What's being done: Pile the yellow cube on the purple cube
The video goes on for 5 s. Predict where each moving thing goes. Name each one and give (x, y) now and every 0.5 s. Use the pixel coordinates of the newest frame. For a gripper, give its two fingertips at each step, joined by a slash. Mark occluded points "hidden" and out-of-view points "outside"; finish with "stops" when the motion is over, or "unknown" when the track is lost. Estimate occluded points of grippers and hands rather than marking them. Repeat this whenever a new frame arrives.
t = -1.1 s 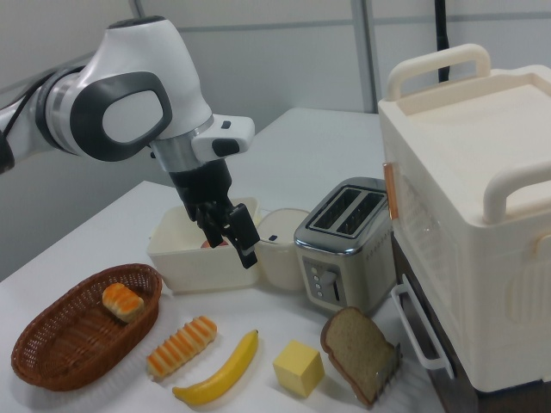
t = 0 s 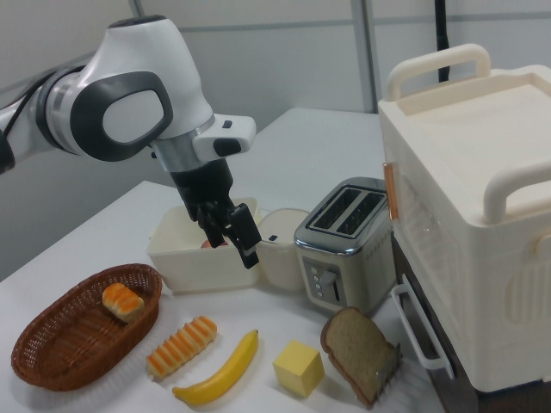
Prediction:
gripper: (252, 264)/(221, 246) (261, 267)/(230, 247) (276, 283)/(245, 260) (278, 285)/(246, 263) (276, 299)/(244, 277) (282, 325)/(250, 301) (280, 339)/(247, 319) (293, 354)/(261, 336) (312, 370)/(279, 351) (320, 375)/(287, 359) (319, 370)/(285, 354)

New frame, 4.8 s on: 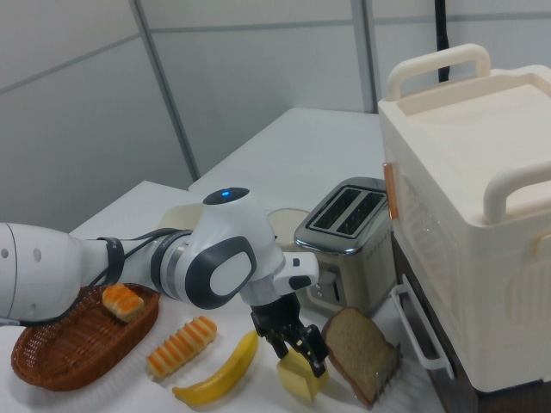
yellow cube: (303, 373) (303, 373) (305, 374) (308, 374) (305, 361) (323, 375) (340, 389) (355, 402) hidden hidden hidden
gripper: (320, 373)/(286, 356) (319, 364)/(286, 348) (320, 375)/(286, 360) (320, 381)/(297, 371) (313, 363)/(292, 352) (285, 325)/(264, 314) (343, 390)/(323, 366) outside/(350, 411) outside outside outside

